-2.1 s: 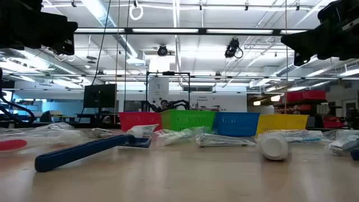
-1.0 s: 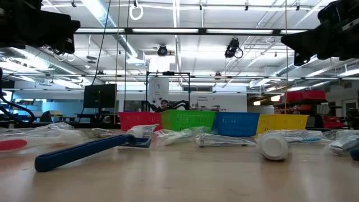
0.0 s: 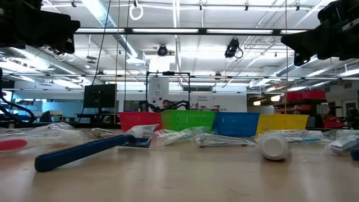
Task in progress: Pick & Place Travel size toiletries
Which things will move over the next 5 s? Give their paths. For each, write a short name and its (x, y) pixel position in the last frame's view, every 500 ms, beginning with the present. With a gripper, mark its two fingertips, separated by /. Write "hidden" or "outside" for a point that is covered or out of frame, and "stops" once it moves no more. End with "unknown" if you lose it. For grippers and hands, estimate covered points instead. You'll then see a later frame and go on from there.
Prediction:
robot's left gripper: (80, 26)/(71, 21) (80, 26)/(71, 21) (80, 26)/(71, 21) (80, 26)/(71, 21) (80, 26)/(71, 21) (80, 25)/(71, 20) (70, 1)/outside (93, 31)/(91, 23) (76, 75)/(78, 68) (55, 105)/(63, 102) (39, 126)/(49, 124)
robot's right gripper: (282, 40)/(282, 40) (282, 40)/(282, 40) (282, 40)/(282, 40) (282, 36)/(282, 36) (278, 50)/(278, 50) (278, 47)/(278, 48) (275, 43)/(275, 43) (276, 27)/(276, 27) (253, 29)/(253, 29) (231, 53)/(232, 55) (228, 70)/(231, 74)

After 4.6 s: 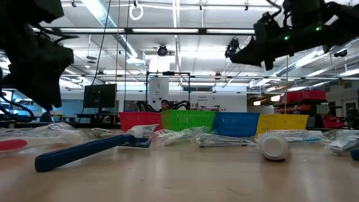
long plastic-wrapped toiletry: (40, 128) (39, 128) (37, 128) (59, 109) (119, 80) (149, 84) (149, 105) (149, 109) (149, 110) stops
robot's left gripper: (50, 111)/(58, 108) (35, 129)/(46, 128) (31, 136)/(36, 136) (59, 111)/(62, 111) (136, 73)/(138, 72) (160, 90)/(161, 91) (152, 106)/(153, 106) (150, 109)/(151, 109) (151, 108)/(152, 109) (150, 111)/(150, 112) (150, 112)/(150, 113)
robot's right gripper: (230, 61)/(232, 63) (227, 70)/(231, 74) (226, 64)/(229, 68) (226, 63)/(229, 67) (225, 60)/(229, 64) stops

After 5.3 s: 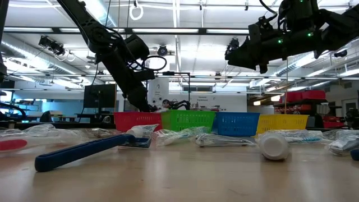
white toiletry in clear packet: (35, 131) (35, 131) (35, 131) (35, 131) (35, 131) (35, 131) (35, 131) (34, 131) (32, 131) (42, 125) (96, 92)
robot's left gripper: (147, 112)/(149, 114) (148, 100)/(151, 101) (126, 84)/(130, 82) (95, 91)/(104, 88) (37, 117)/(54, 116) (40, 131)/(58, 128) (30, 131)/(50, 128) (40, 130)/(57, 127) (36, 133)/(49, 131) (32, 139)/(41, 137) (90, 108)/(95, 107)

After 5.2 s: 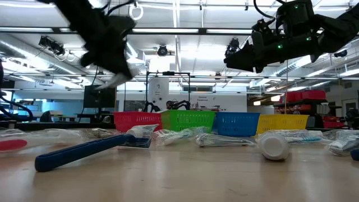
white toiletry in clear packet: (117, 79) (176, 80) (185, 117) (183, 120) stops
packet of cotton swabs: (225, 141) (225, 141) (225, 141) (225, 141) (225, 141) (225, 141) (225, 141) (226, 141) (227, 140) (219, 115) (225, 104)
robot's left gripper: (130, 78)/(133, 76) (183, 81)/(185, 80) (188, 116)/(189, 116) (190, 106)/(193, 108) (170, 87)/(172, 89) (167, 83)/(168, 82) (179, 61)/(181, 58) (179, 64)/(180, 60) stops
robot's right gripper: (224, 61)/(226, 66) (223, 60)/(226, 65) (223, 60)/(226, 65) (223, 76)/(224, 81) (214, 70)/(211, 78) (206, 78)/(203, 86) (220, 92)/(212, 100) (238, 142)/(226, 143) (234, 147)/(227, 146) (222, 121)/(220, 121) (231, 99)/(231, 98)

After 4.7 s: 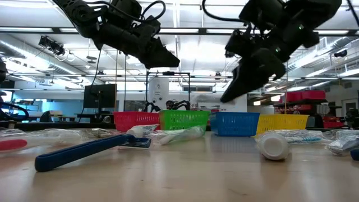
packet of cotton swabs: (217, 99) (231, 107) hidden hidden hidden hidden hidden hidden hidden hidden hidden
blue razor: (356, 154) (356, 154) (356, 154) (356, 154) (356, 154) (356, 154) (356, 154) (356, 154) hidden hidden (343, 94)
packet of cotton swabs: (346, 145) (346, 145) (346, 145) (346, 145) (346, 145) (346, 145) (346, 145) (345, 145) (345, 145) (337, 144) (326, 142)
robot's left gripper: (179, 65)/(179, 63) (180, 62)/(180, 60) (181, 58)/(182, 57) (179, 61)/(180, 61) (179, 61)/(180, 60) (180, 57)/(182, 54) (180, 57)/(183, 54) (180, 57)/(183, 53) (180, 57)/(183, 53) (182, 53)/(184, 49) (191, 3)/outside
robot's right gripper: (223, 100)/(222, 100) (234, 106)/(234, 105) (229, 114)/(229, 113) (231, 100)/(231, 100) (271, 85)/(268, 90) (344, 63)/(329, 78) outside outside outside outside outside

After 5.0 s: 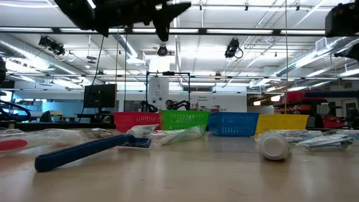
blue razor: (343, 94) (315, 76) (278, 72) (271, 97) hidden hidden hidden hidden hidden hidden hidden
robot's left gripper: (191, 3)/outside outside outside outside (189, 3)/outside outside outside outside outside (192, 8)/outside (194, 4)/outside
robot's right gripper: outside (318, 82)/(316, 82) (277, 77)/(279, 76) (269, 102)/(270, 102) (276, 119)/(278, 118) (270, 105)/(275, 104) (254, 16)/(254, 17) outside outside stops

